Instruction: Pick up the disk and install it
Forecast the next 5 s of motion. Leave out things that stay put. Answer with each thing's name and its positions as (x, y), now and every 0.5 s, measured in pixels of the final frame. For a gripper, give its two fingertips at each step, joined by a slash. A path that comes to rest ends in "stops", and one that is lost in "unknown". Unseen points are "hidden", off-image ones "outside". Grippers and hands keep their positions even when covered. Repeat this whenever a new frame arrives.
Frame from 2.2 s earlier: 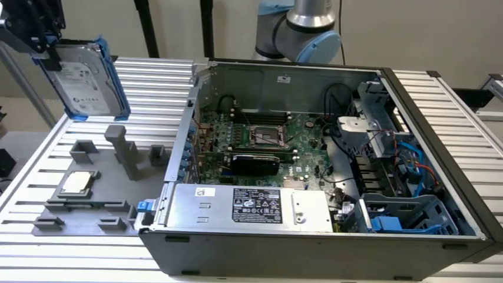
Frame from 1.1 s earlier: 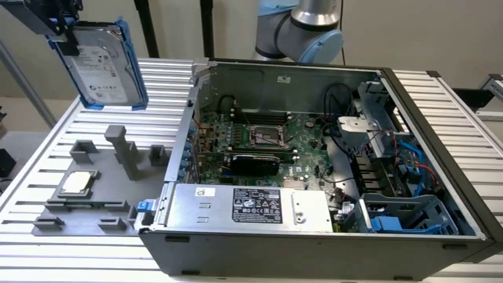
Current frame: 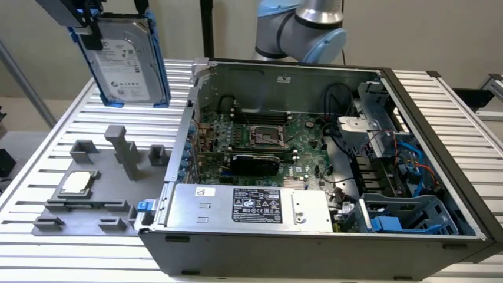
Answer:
hard drive in blue caddy: (122, 61) (135, 62) (147, 65) (161, 68) (178, 72) (195, 76) (210, 78) (226, 80) (242, 83) (260, 86) (279, 90)
robot gripper: (94, 48)/(97, 42) (107, 50)/(111, 44) (121, 53)/(124, 46) (136, 56)/(139, 49) (152, 59)/(154, 53) (168, 62)/(170, 56) (185, 65)/(186, 59) (203, 68)/(203, 62) (220, 71)/(221, 64) (239, 74)/(239, 67) (258, 78)/(257, 71)

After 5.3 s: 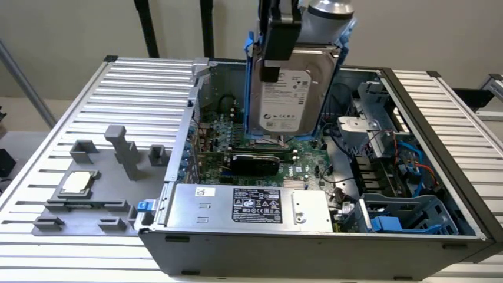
hard drive in blue caddy: (290, 93) (309, 97) (326, 103) (342, 108) (356, 117) (369, 125) (384, 132) (399, 139) (414, 146) (429, 152) (439, 157)
robot gripper: (269, 80)/(268, 73) (288, 85)/(287, 78) (305, 91)/(303, 84) (321, 98)/(319, 90) (335, 108)/(332, 100) (348, 117)/(345, 109) (365, 125)/(362, 117) (384, 133)/(380, 124) (403, 140)/(398, 131) (422, 147)/(417, 138) (435, 152)/(429, 143)

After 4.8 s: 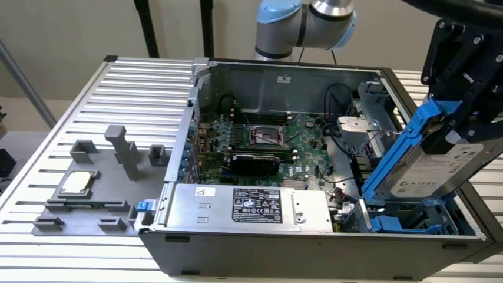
hard drive in blue caddy: (438, 156) (442, 158) (446, 159) (450, 160) (451, 161) (449, 163) (447, 165) (445, 167) (443, 168) stops
robot gripper: (433, 152)/(428, 142) (437, 153)/(432, 143) (442, 153)/(436, 144) (446, 154)/(441, 145) (448, 156)/(442, 146) (446, 158)/(440, 149) (444, 160)/(438, 151) (442, 163)/(436, 153) (439, 165)/(434, 155) (437, 167)/(431, 157) (435, 167)/(429, 157)

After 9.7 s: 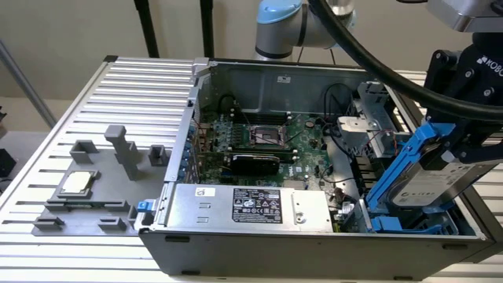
hard drive in blue caddy: (436, 169) (436, 169) (436, 168) (436, 168) (435, 169) (433, 171) (430, 174) (427, 177) (424, 180) (421, 184) (417, 188)
robot gripper: (430, 167)/(424, 158) (429, 168)/(423, 159) (429, 167)/(424, 158) (430, 166)/(424, 157) (429, 167)/(423, 158) (427, 169)/(422, 160) (425, 172)/(420, 162) (423, 174)/(417, 165) (421, 177)/(415, 167) (418, 179)/(413, 170) (413, 180)/(409, 171)

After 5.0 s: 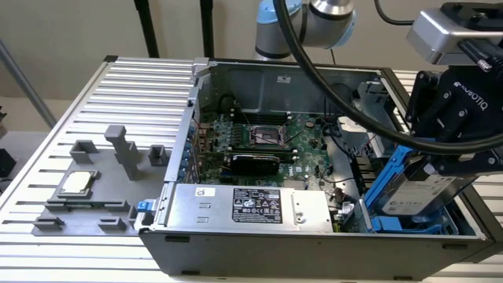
hard drive in blue caddy: (417, 188) (414, 191) (411, 195) (409, 198) (407, 201) (405, 204) (402, 208) (400, 211) (399, 214) stops
robot gripper: (413, 180)/(409, 171) (410, 182)/(405, 173) (407, 184)/(402, 176) (404, 188)/(399, 179) (402, 191)/(397, 183) (399, 195)/(394, 186) (396, 198)/(392, 189) (393, 202)/(389, 193) (391, 205)/(387, 196) stops

